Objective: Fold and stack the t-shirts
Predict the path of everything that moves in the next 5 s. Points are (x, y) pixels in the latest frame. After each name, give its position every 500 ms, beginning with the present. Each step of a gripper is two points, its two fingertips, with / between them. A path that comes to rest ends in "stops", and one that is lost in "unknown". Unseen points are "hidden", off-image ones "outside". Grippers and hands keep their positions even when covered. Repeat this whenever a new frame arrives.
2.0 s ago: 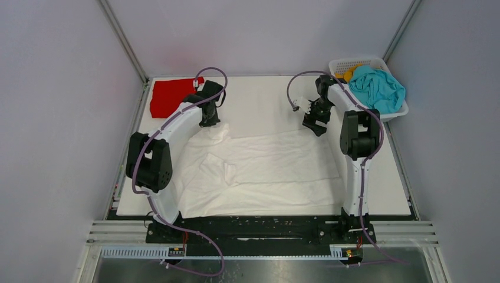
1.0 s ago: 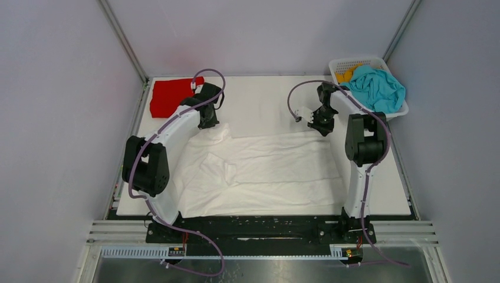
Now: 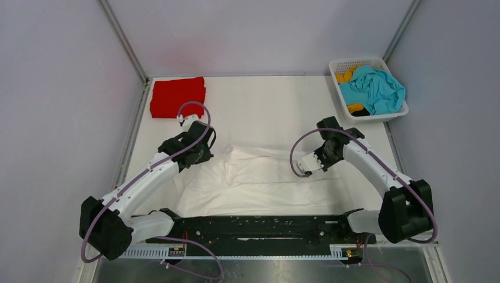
white t-shirt: (259, 183) (263, 187) (263, 187) (263, 187) (264, 186) (270, 172) (276, 157) (270, 153) (264, 150) (258, 146) (258, 146)
robot's left gripper: (205, 155)/(205, 155) (195, 173)/(195, 173) (192, 188)/(193, 187) (185, 184)/(207, 173) (203, 171)/(224, 163) (215, 165)/(233, 154) (259, 107)/(272, 97) (269, 97)/(276, 83) (258, 92)/(265, 78) (245, 103)/(260, 93) (219, 187)/(238, 185)
robot's right gripper: (330, 156)/(330, 156) (334, 171)/(334, 171) (334, 178)/(334, 178) (330, 176)/(314, 158) (282, 106)/(300, 92) (288, 174)/(307, 177) (269, 183)/(287, 183) (235, 177)/(253, 174) (248, 174)/(266, 171) (264, 187)/(282, 182) (272, 205)/(285, 198)

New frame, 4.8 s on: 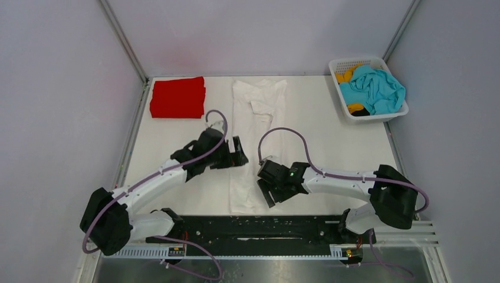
white t-shirt: (258, 146) (258, 146) (258, 146) (260, 148) (261, 150) (261, 152) (262, 141) (262, 132) (263, 126) stops
robot's left gripper: (227, 162)/(246, 159) (223, 205)/(239, 205) (232, 210)/(238, 210) (233, 210)/(234, 210) (231, 211)/(232, 211) (235, 211)/(236, 211) (240, 175)/(240, 175) (238, 146)/(239, 145) (240, 128)/(240, 128) (229, 123)/(248, 118) (215, 151)/(234, 143)
robot's right gripper: (270, 203)/(285, 196) (274, 203)/(284, 198) (277, 203)/(284, 201) (283, 205)/(286, 204) (284, 210)/(288, 209) (285, 213)/(285, 213) (282, 188)/(282, 188) (283, 155)/(283, 155) (283, 135)/(284, 135) (276, 124)/(295, 126) (263, 149)/(281, 147)

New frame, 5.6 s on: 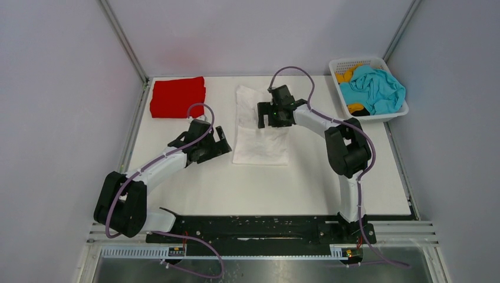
white t-shirt: (263, 125) (263, 125) (263, 125) (263, 125) (263, 140) (265, 152) (264, 149) (264, 144) (265, 137) stops
robot's left gripper: (211, 157)/(230, 149) (216, 158)/(234, 150) (232, 160)/(240, 157) (236, 162)/(236, 161) (235, 177)/(235, 177) (232, 170)/(232, 170) (229, 138)/(230, 138) (235, 119)/(235, 118) (240, 112)/(240, 112) (226, 116)/(245, 109) (231, 136)/(248, 129)
robot's right gripper: (259, 127)/(278, 125) (274, 125)/(293, 126) (275, 157)/(291, 163) (283, 163)/(286, 164) (287, 180)/(287, 180) (292, 181)/(292, 181) (294, 151)/(294, 151) (294, 129)/(294, 129) (292, 122)/(293, 123) (287, 118)/(303, 125) (269, 143)/(282, 151)

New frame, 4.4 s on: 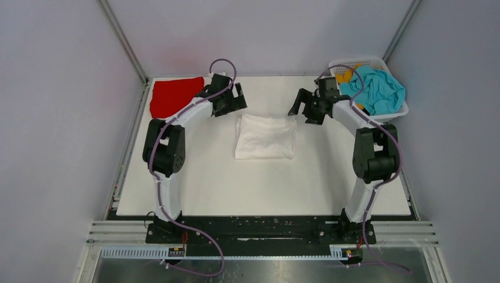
white t-shirt: (266, 137) (266, 137) (267, 139) (274, 141) (239, 122) (210, 106) (194, 96) (182, 90) (178, 93) (174, 96) (173, 97)
robot's left gripper: (227, 112)/(246, 106) (229, 133)/(247, 126) (237, 133)/(252, 127) (255, 134)/(256, 134) (222, 111)/(223, 111) (194, 89)/(195, 90) (178, 64)/(179, 64) (172, 75)/(173, 75) (152, 80)/(171, 84) (169, 91)/(190, 85) (209, 154)/(231, 152)
robot's right gripper: (289, 114)/(305, 121) (269, 137)/(282, 144) (269, 142)/(282, 149) (284, 133)/(300, 138) (311, 136)/(330, 143) (311, 136)/(331, 143) (308, 138)/(328, 145) (308, 138)/(327, 145) (307, 141)/(327, 147) (310, 144)/(330, 151) (319, 153)/(340, 161)

